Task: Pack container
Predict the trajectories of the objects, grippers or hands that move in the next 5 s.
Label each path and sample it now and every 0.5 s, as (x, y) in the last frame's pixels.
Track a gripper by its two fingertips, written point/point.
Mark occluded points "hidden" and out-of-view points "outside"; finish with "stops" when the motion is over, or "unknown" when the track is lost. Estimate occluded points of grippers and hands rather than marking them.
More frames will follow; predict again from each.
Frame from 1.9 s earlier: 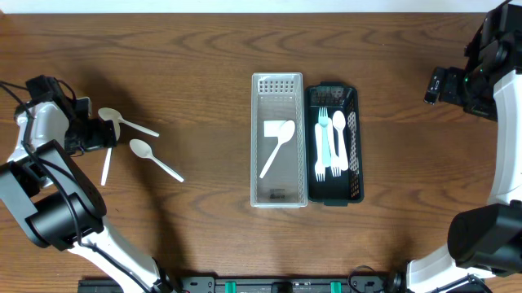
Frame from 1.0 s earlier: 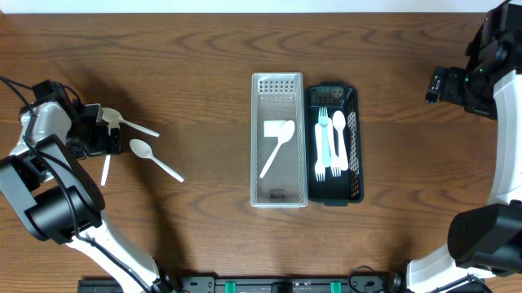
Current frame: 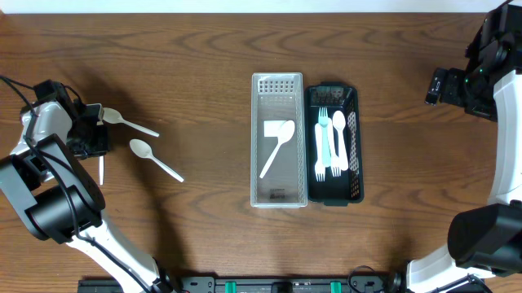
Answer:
white plastic spoon: (101, 151) (103, 123) (226, 119) (279, 143) (285, 147) stops
robot's left gripper: (102, 149)/(103, 149) (98, 125)/(99, 125) (244, 97)/(245, 97) (279, 135)/(289, 138) (230, 112)/(260, 113) (138, 147)/(162, 120) (146, 162)/(169, 138) (148, 164)/(171, 142) (155, 159)/(163, 151) (159, 157)/(160, 155) (164, 161)/(165, 161)

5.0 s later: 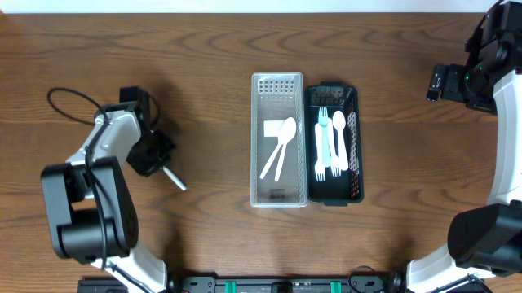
white plastic spoon: (161, 164) (233, 112) (274, 146) (266, 155) stops
white plastic spoon: hidden (126, 121) (126, 121) (126, 121) (126, 122) (125, 123) (125, 125) (154, 122) (226, 111) (284, 123) (278, 143)
robot's left gripper: (164, 161)/(165, 161) (241, 100)/(242, 100) (268, 134)/(287, 138) (157, 58)/(191, 49) (108, 115)/(124, 92) (126, 135)/(139, 114) (132, 128)/(134, 125) (135, 129)/(135, 129) (203, 73)/(204, 73) (283, 123)/(283, 124) (269, 125)/(289, 133)

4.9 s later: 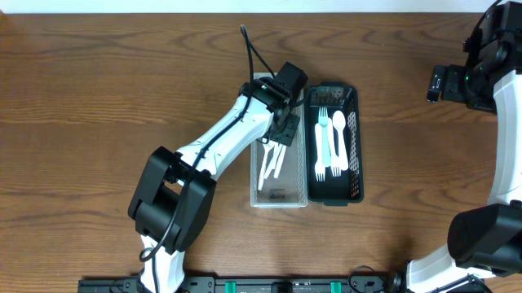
robot's left gripper: (271, 127)/(289, 134) (210, 56)/(251, 64) (133, 15)/(179, 14) (124, 89)/(174, 90) (125, 143)/(175, 144) (130, 151)/(178, 152) (139, 175)/(183, 177) (142, 192)/(185, 193) (142, 192)/(185, 194) (142, 192)/(185, 194) (142, 200)/(185, 201)
robot's right gripper: (433, 93)/(481, 103) (434, 59)/(482, 69) (414, 4)/(463, 8) (443, 64)/(497, 72) (415, 149)/(467, 156) (405, 172)/(454, 178) (404, 193)/(453, 200) (388, 155)/(438, 152) (377, 164)/(424, 160) stops

